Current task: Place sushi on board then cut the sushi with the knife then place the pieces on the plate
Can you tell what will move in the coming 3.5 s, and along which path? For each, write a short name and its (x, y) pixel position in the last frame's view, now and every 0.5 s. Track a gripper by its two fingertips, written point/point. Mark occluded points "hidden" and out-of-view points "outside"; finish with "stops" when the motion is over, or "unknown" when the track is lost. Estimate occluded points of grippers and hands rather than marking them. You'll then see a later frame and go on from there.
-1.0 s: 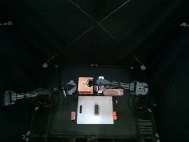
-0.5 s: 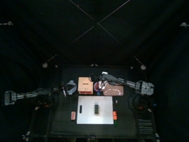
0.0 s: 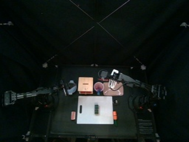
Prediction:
red plastic knife: (105, 80) (107, 85) (104, 98) (102, 102) (100, 102) (99, 103) stops
robot's left gripper: (76, 85)/(76, 85) (76, 86)/(76, 86) (77, 94)/(77, 94) (80, 96)/(79, 102) (86, 98)/(85, 105) (90, 100)/(89, 107) (92, 101)/(91, 107) (92, 101)/(92, 107)
robot's right gripper: (108, 81)/(108, 80) (112, 86)/(112, 85) (111, 99)/(111, 98) (107, 103)/(107, 102) (106, 103)/(106, 103) (105, 104)/(105, 103) stops

